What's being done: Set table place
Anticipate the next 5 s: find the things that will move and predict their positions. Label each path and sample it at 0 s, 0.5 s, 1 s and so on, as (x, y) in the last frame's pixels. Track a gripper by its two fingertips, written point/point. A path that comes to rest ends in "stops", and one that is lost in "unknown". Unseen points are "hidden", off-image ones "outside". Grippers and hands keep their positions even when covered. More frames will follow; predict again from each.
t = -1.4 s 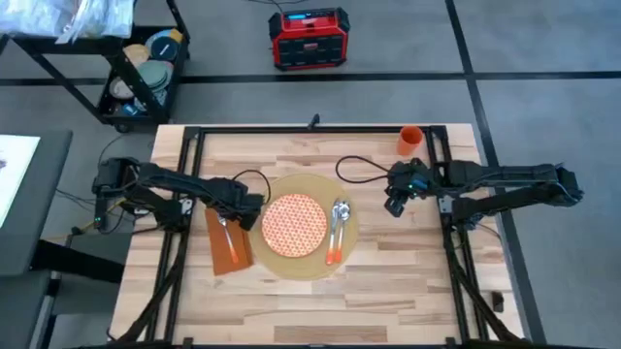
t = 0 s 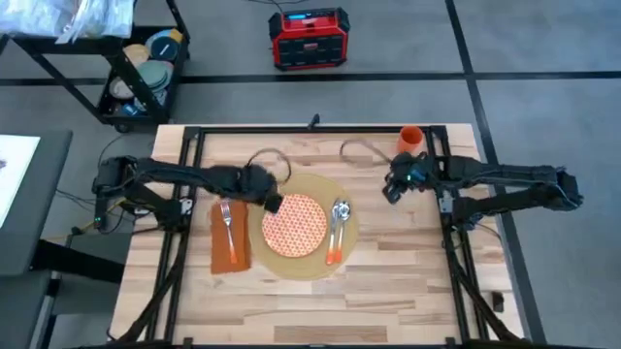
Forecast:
orange cup: (409, 141) (409, 141) (409, 141) (409, 141) (408, 140) (393, 152) (374, 171) hidden hidden (360, 184) (360, 184)
left gripper: (266, 198)/(261, 201) (268, 185)/(264, 188) (270, 173)/(267, 175) (272, 166)/(269, 168) (271, 167)/(268, 169) (264, 177)/(261, 179) (257, 190)/(254, 192) (256, 194)/(253, 196) (257, 194)/(255, 196) (262, 189)/(260, 191) (263, 173)/(262, 175)
right gripper: (388, 184)/(390, 186) (393, 165)/(402, 169) (399, 145)/(414, 152) (401, 134)/(420, 143) (399, 134)/(418, 145) (383, 149)/(403, 158) (361, 172)/(382, 178) (351, 180)/(372, 185) (350, 181)/(372, 186) (348, 179)/(373, 186) (371, 191)/(383, 198)

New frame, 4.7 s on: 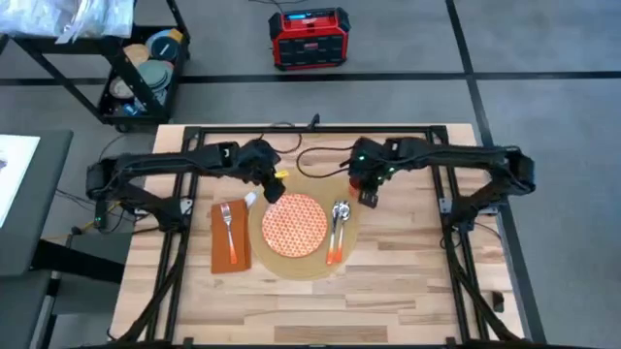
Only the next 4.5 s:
left gripper: (267, 183)/(264, 185) (261, 167)/(261, 169) (252, 188)/(252, 190) (252, 190)/(252, 192) (252, 193)/(252, 195) (252, 198)/(252, 200) stops
right gripper: (347, 177)/(375, 185) (386, 201)/(388, 207) (390, 201)/(391, 205) (390, 197)/(390, 202) stops

